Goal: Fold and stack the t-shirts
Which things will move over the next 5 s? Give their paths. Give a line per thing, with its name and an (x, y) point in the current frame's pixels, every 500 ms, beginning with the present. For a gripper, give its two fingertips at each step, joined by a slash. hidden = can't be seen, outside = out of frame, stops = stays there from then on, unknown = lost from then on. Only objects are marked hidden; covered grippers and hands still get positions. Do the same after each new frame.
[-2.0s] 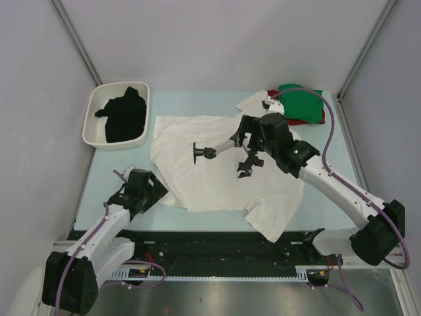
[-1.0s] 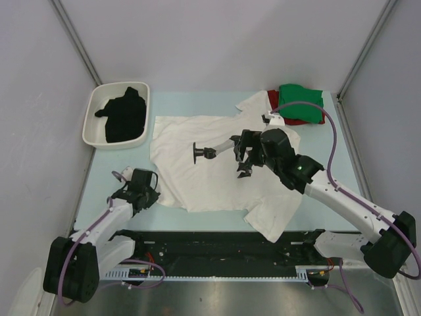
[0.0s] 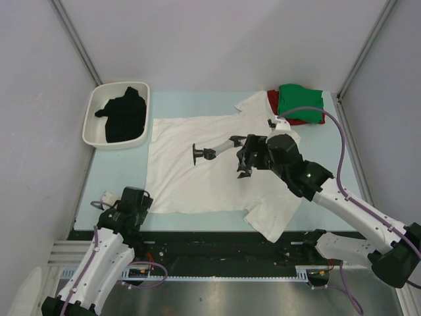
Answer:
folded green t-shirt: (301, 103) (301, 103) (301, 103) (301, 103) (301, 103) (300, 104) (308, 104) (315, 104) stops
folded red t-shirt: (297, 108) (297, 108) (297, 108) (297, 108) (297, 108) (297, 108) (305, 108) (311, 108) stops
robot's left gripper: (138, 223)/(148, 203) (142, 180)/(156, 162) (150, 166)/(167, 152) (149, 167)/(167, 154) (149, 169)/(167, 157) (148, 167)/(167, 156) (147, 166)/(166, 155) (146, 166)/(165, 155) (148, 166)/(167, 155) (152, 166)/(170, 155) (152, 167)/(170, 156)
robot's right gripper: (238, 153)/(261, 154) (266, 142)/(288, 149) (274, 134)/(291, 144) (274, 97)/(291, 106) (272, 95)/(288, 104) (271, 100)/(286, 110) (283, 99)/(297, 110) (288, 96)/(301, 108) (266, 84)/(281, 95) (252, 114)/(269, 123) (253, 116)/(269, 124)

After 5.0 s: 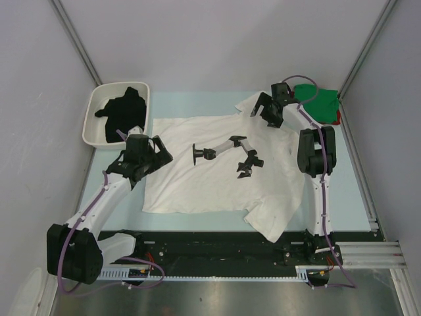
robot's left gripper: (152, 167)/(170, 156) (152, 168)/(170, 157) (152, 168)/(170, 157) (150, 167)/(168, 156) (155, 175)/(172, 166) (150, 207)/(161, 195) (142, 220)/(152, 206) (140, 216)/(151, 202) (150, 200)/(150, 200) (153, 198)/(153, 198) (154, 196)/(154, 196)
robot's right gripper: (253, 116)/(269, 124) (257, 114)/(273, 123) (263, 109)/(279, 118) (273, 104)/(289, 114) (266, 105)/(286, 114) (248, 170)/(270, 171) (245, 183)/(266, 181) (251, 184)/(272, 183) (256, 191)/(277, 192) (260, 209)/(283, 213) (259, 229)/(281, 236)

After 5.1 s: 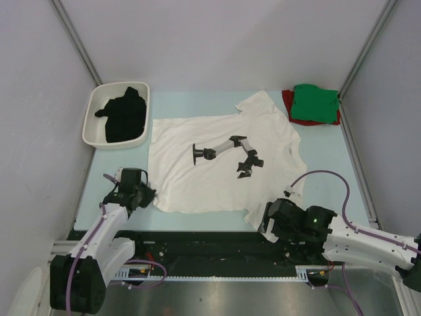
white t-shirt with robot arm print: (229, 165) (229, 165) (229, 164) (229, 162) (228, 159) (227, 155) (227, 151) (227, 147) (228, 145) stops
robot's left gripper: (154, 195)/(154, 195) (154, 194)/(154, 194) (151, 194)/(151, 194) (148, 191)/(148, 191) (144, 184)/(144, 184) (144, 186)/(144, 186) (146, 183)/(146, 183) (147, 174)/(147, 174) (148, 169)/(148, 169) (149, 167)/(149, 166) (143, 174)/(154, 157)
robot's right gripper: (259, 230)/(281, 237) (263, 232)/(281, 239) (268, 235)/(272, 237) (268, 228)/(268, 228) (284, 204)/(284, 204) (299, 196)/(299, 196) (294, 174)/(294, 174) (285, 157)/(285, 157) (276, 146)/(276, 146) (265, 132)/(265, 132) (251, 124)/(263, 129)

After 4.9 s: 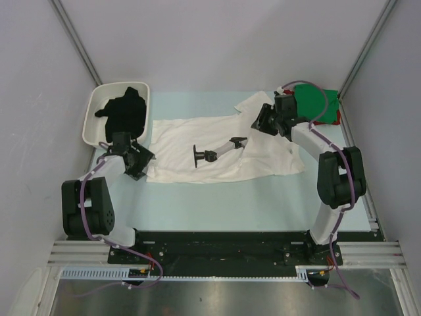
robot's left gripper: (144, 173)/(154, 159) (136, 172)/(149, 154) (151, 200)/(160, 187) (150, 197)/(152, 194) (150, 190)/(153, 183) (151, 182)/(153, 179) (152, 180)/(152, 180) (149, 184)/(149, 184) (148, 186)/(148, 186) stops
robot's right gripper: (253, 126)/(261, 129) (271, 117)/(291, 125) (252, 165)/(273, 170) (247, 164)/(268, 168) (252, 165)/(272, 169) (254, 165)/(274, 170) (258, 167)/(278, 172) (286, 177)/(302, 192) (298, 168)/(308, 184) (300, 166)/(303, 171) (307, 171)/(307, 171)

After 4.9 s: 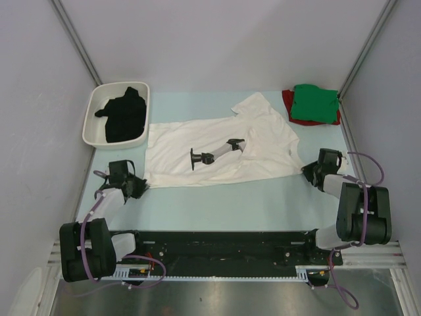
white t-shirt with robot arm print: (226, 147) (231, 156) (232, 163) (232, 167) stops
robot's left gripper: (147, 187)/(147, 187) (145, 190)/(145, 190) (145, 201)/(146, 198) (140, 200)/(149, 184) (144, 192)/(152, 176) stops
robot's right gripper: (304, 170)/(304, 170) (315, 184)/(315, 184) (317, 193)/(322, 201) (308, 170)/(322, 188) (250, 166)/(266, 178) (223, 179)/(239, 190) (213, 186)/(229, 197) (214, 187)/(229, 197) (229, 186)/(237, 192) (234, 190)/(234, 190) (235, 184)/(235, 184)

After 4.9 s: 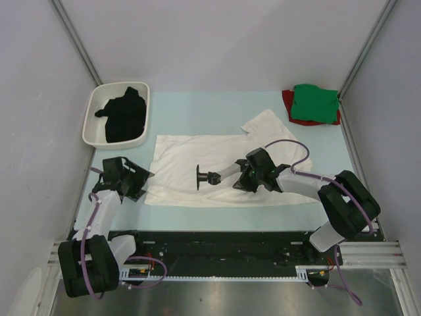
robot's left gripper: (144, 190)/(152, 175) (144, 191)/(152, 176) (143, 192)/(151, 176) (144, 192)/(152, 176) (149, 198)/(155, 188) (152, 197)/(156, 191) (152, 192)/(155, 186) (153, 189)/(153, 189) (152, 178)/(152, 178) (147, 182)/(154, 170) (145, 188)/(154, 172)
robot's right gripper: (235, 186)/(235, 186) (234, 179)/(234, 179) (235, 177)/(235, 177) (225, 159)/(240, 171) (226, 157)/(243, 168) (228, 160)/(245, 171) stops

